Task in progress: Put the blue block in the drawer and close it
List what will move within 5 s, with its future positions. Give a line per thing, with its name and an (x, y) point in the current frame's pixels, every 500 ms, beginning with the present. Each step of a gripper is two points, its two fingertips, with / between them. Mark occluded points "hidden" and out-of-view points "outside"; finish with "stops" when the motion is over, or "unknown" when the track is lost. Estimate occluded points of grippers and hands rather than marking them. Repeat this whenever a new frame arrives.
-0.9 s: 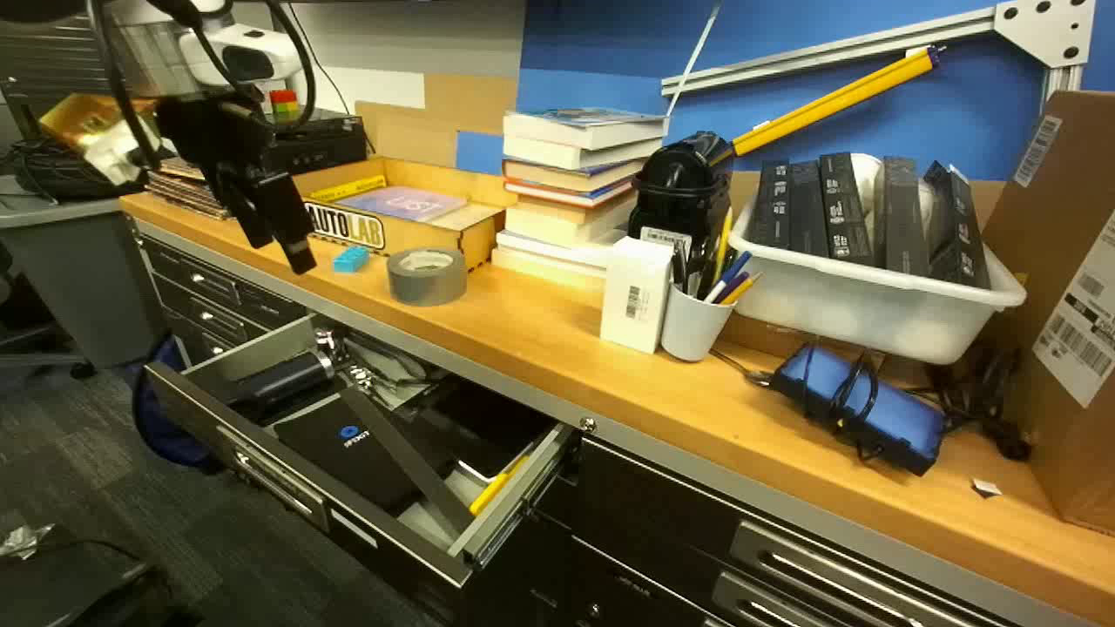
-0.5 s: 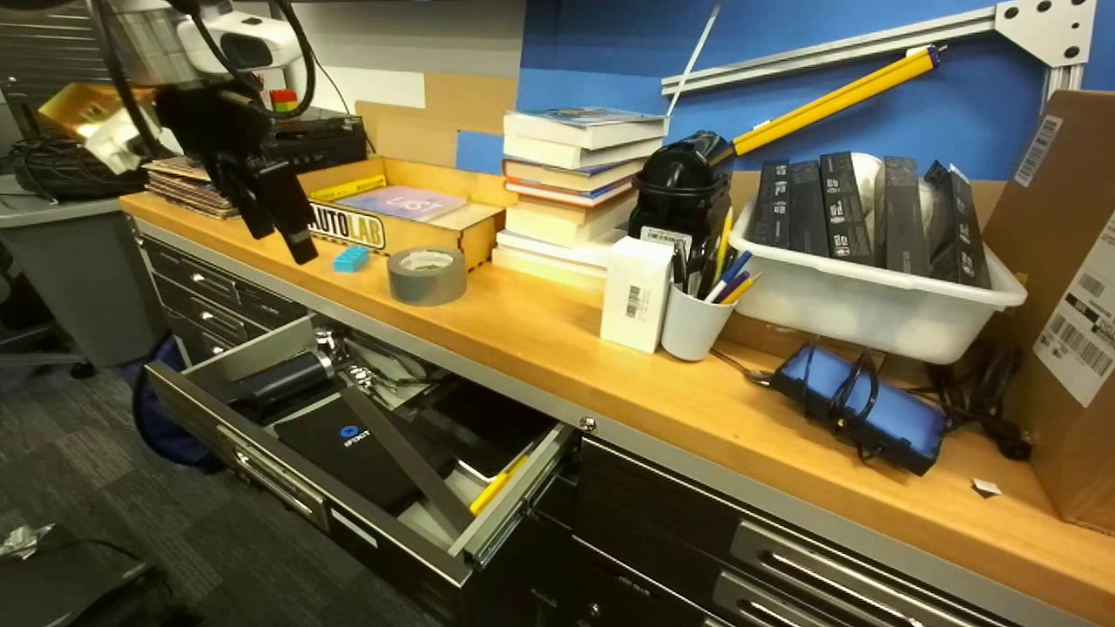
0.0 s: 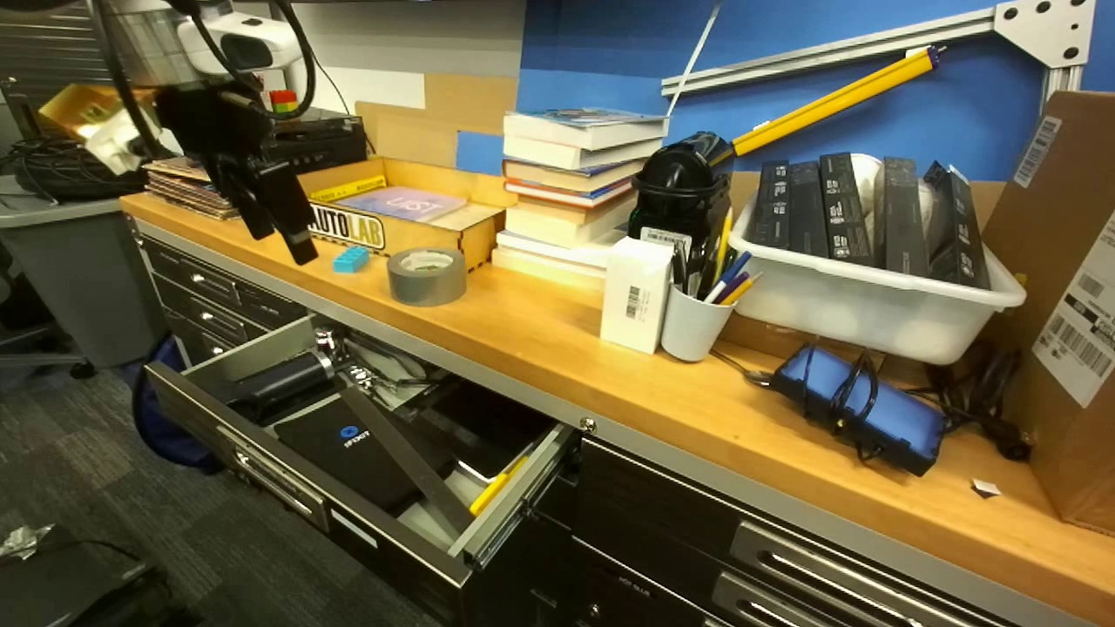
blue block: (352, 260) (352, 260) (352, 260) (352, 260) (352, 260) (351, 259) (342, 258) (313, 293) (302, 329) (318, 367) (334, 404)
gripper: (309, 258)/(268, 237) (304, 253)/(263, 234) (288, 236)/(250, 223) (327, 254)/(288, 242) (364, 263)/(323, 252) (368, 270)/(341, 262) (348, 267)/(333, 261) (318, 289)/(303, 282) (289, 352)/(278, 345) (306, 392)/(298, 380) (332, 401)/(320, 373)

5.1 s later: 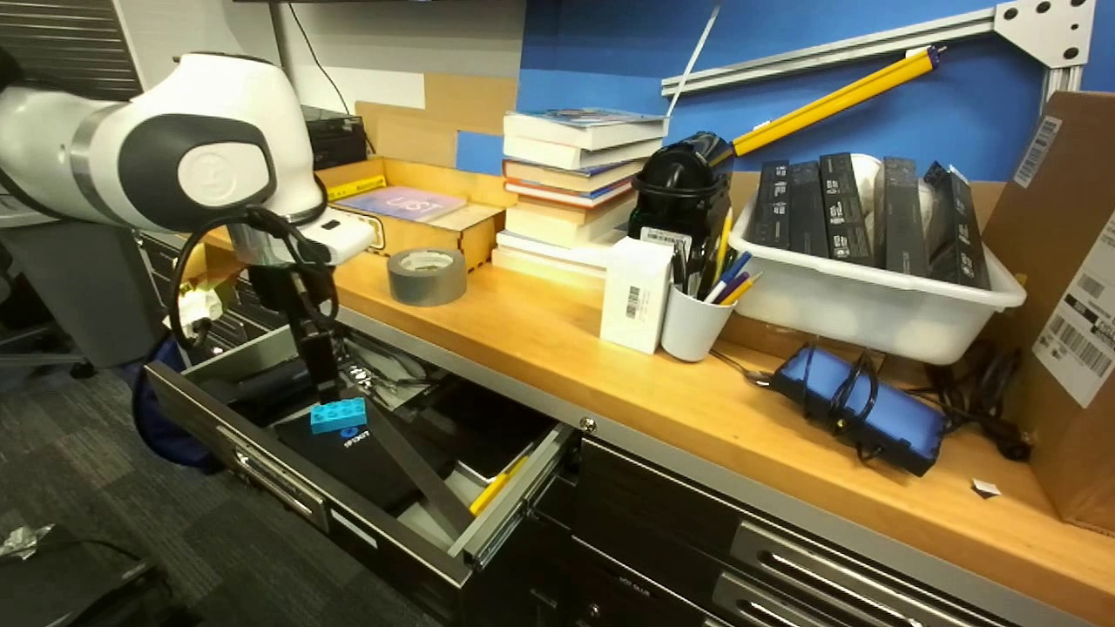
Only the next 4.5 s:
black drawer with metal handle: (359, 437) (359, 437) (356, 440) (347, 448) (347, 448) (347, 448) (379, 432) (428, 409) (448, 400) (449, 399)
gripper: (330, 398)/(317, 366) (263, 433)/(247, 399) (247, 485)/(221, 447) (231, 494)/(202, 457) (206, 507)/(163, 467) (174, 537)/(137, 493) (259, 483)/(242, 443) (340, 418)/(334, 379) (361, 412)/(366, 373) (344, 399)/(355, 360)

